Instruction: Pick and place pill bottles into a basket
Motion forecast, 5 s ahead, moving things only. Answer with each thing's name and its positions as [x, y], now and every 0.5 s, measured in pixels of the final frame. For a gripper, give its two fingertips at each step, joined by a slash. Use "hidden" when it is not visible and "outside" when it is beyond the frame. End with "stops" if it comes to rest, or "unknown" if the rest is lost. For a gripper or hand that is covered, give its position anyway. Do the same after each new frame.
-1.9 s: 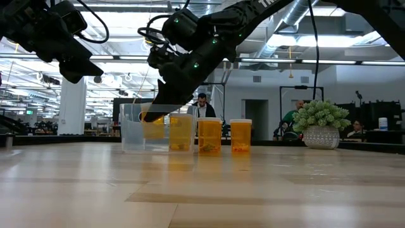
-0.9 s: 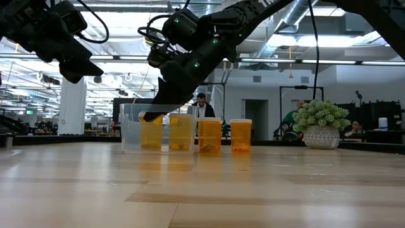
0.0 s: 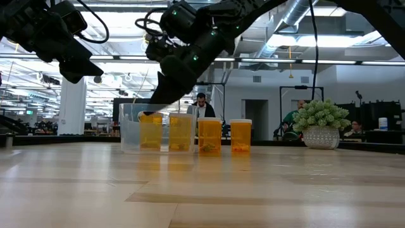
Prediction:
robot's left gripper: [102, 72]/[92, 57] [102, 72]/[91, 57] [101, 74]/[92, 56] [103, 77]/[100, 59] [105, 78]/[103, 61] [107, 79]/[107, 64] stops
robot's right gripper: [146, 113]/[147, 114] [151, 100]/[151, 101] [209, 72]/[205, 74] [240, 38]/[237, 51] [259, 47]/[262, 56] [268, 88]/[275, 101] [257, 112]/[261, 112] [256, 141]/[259, 137] [253, 153]/[256, 147] [250, 150]/[254, 145] [238, 139]/[243, 135]

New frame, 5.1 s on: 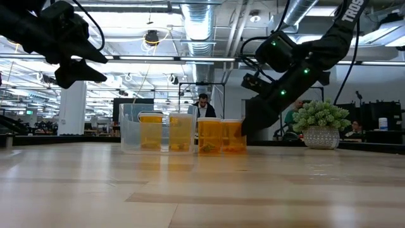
orange pill bottle: [237, 136] [237, 136] [237, 136] [226, 119] [207, 92] [190, 73] [177, 92] [173, 107] [172, 110] stops
robot's right gripper: [235, 137]/[239, 134] [234, 136]/[238, 133] [235, 135]/[237, 133] [227, 126]/[231, 124] [212, 101]/[216, 100] [189, 65]/[192, 67] [175, 90]/[180, 92] [170, 109]/[175, 110] [171, 111]/[177, 112] stops

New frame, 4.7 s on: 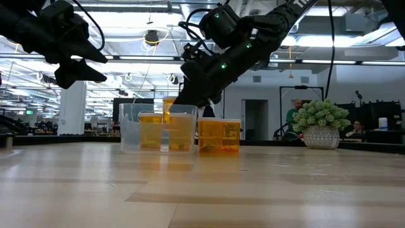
clear plastic basket: [158, 129] [158, 128] [159, 128] [159, 128] [165, 128] [175, 128] stops
orange pill bottle: [151, 132] [151, 131] [151, 131] [151, 131] [158, 132] [170, 132] stops
orange pill bottle: [180, 132] [181, 132] [181, 132] [181, 132] [188, 132] [198, 133] stops
orange pill bottle: [209, 135] [210, 135] [210, 135] [211, 135] [215, 135] [222, 135] stops
orange pill bottle: [172, 111] [174, 114] [177, 116] [178, 117] [180, 124] [183, 132] stops
robot's left gripper: [106, 79]/[107, 63] [110, 73]/[110, 56] [110, 73]/[110, 56] [110, 73]/[110, 56] [110, 72]/[109, 56] [110, 73]/[109, 56] [109, 73]/[108, 57] [108, 75]/[107, 61] stops
robot's right gripper: [171, 112]/[176, 113] [172, 112]/[177, 113] [176, 117]/[181, 117] [176, 117]/[180, 117] [176, 118]/[181, 118] [173, 113]/[177, 113] [184, 97]/[186, 97] [252, 111]/[249, 116] [271, 147]/[267, 149] [265, 150]/[265, 152] [253, 154]/[253, 156]

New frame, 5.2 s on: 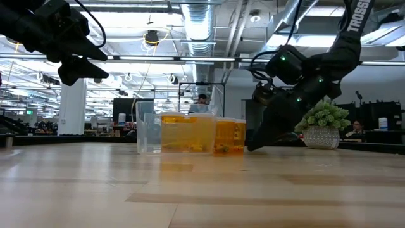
orange pill bottle: [235, 136] [234, 136] [234, 136] [234, 136] [234, 136] [235, 136] [242, 123] [221, 82] [207, 83] [195, 97] [184, 111]
robot's right gripper: [251, 152]/[251, 154] [241, 147]/[242, 147] [240, 144]/[239, 145] [230, 134]/[231, 135] [233, 138]/[234, 139] [234, 139]/[235, 140] [242, 128]/[244, 129] [219, 85]/[221, 87] [196, 75]/[199, 79] [177, 104]/[181, 106] [180, 114]/[184, 115]

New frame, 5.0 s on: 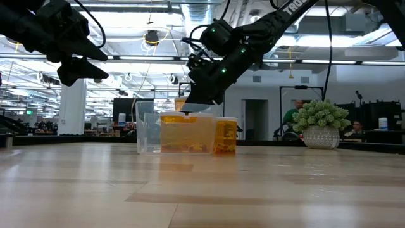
orange pill bottle: [184, 111] [187, 130] stops
robot's right gripper: [180, 114]/[184, 115] [182, 117]/[187, 118] [183, 109]/[186, 110] [218, 64]/[220, 65] [262, 75]/[260, 79] [267, 123]/[267, 126] [258, 159]/[258, 158] [245, 147]/[243, 148] [227, 150]/[226, 149] stops

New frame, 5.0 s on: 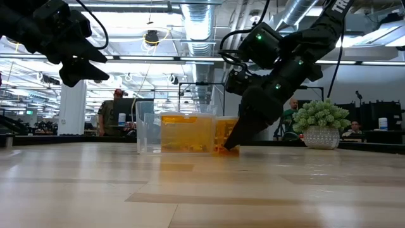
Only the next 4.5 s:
orange pill bottle: [228, 136] [238, 105] [214, 67] [178, 66] [170, 72] [165, 78] [162, 92] [160, 106] [158, 120] [156, 131]
robot's right gripper: [227, 148]/[227, 148] [236, 117]/[236, 120] [214, 78]/[215, 83] [171, 77]/[172, 81] [169, 79]/[170, 82] [158, 87]/[163, 91] [153, 113]/[160, 115] [152, 111]/[159, 113] [151, 110]/[158, 112] [150, 109]/[158, 111]

